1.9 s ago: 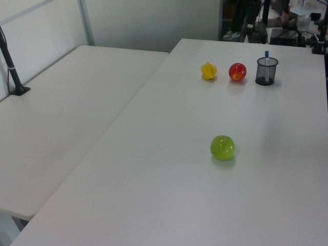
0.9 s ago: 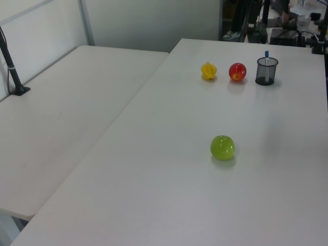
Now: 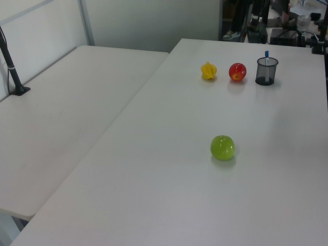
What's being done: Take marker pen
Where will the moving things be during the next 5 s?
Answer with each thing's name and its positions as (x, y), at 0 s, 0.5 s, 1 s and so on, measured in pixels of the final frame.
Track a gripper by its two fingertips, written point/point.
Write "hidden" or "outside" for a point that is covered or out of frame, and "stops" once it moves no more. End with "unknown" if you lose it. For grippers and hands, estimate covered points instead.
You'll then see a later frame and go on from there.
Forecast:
blue and white marker pen: (267, 66) (267, 66) (267, 66) (267, 66) (267, 66) (267, 66) (269, 66) (273, 67) (273, 66) (273, 54) (262, 36)
black mesh pen holder: (266, 71) (266, 71) (266, 71) (266, 71) (266, 71) (266, 71) (267, 71) (272, 72) (275, 71) stops
black robot gripper: (254, 25)/(256, 22) (246, 12)/(251, 9) (243, 16)/(252, 14) (249, 37)/(259, 35) (256, 48)/(266, 47) (264, 52)/(273, 51) (268, 54)/(276, 53) (270, 54)/(274, 53) (270, 54)/(273, 52) (270, 41)/(273, 39) (261, 21)/(264, 20)

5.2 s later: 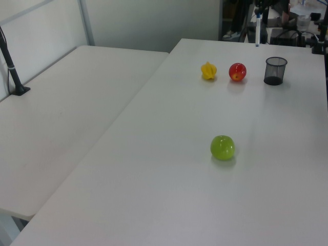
blue and white marker pen: (258, 30) (235, 52) (224, 86) (222, 110) (219, 123) (220, 129) stops
black robot gripper: (257, 15)/(260, 14) (232, 36)/(234, 34) (215, 71)/(218, 69) (209, 98)/(211, 95) (203, 114)/(205, 112) (202, 124)/(203, 121) (199, 122)/(202, 116) (209, 106)/(211, 99) (237, 69)/(238, 64) (253, 41)/(255, 37) (253, 31)/(254, 28)

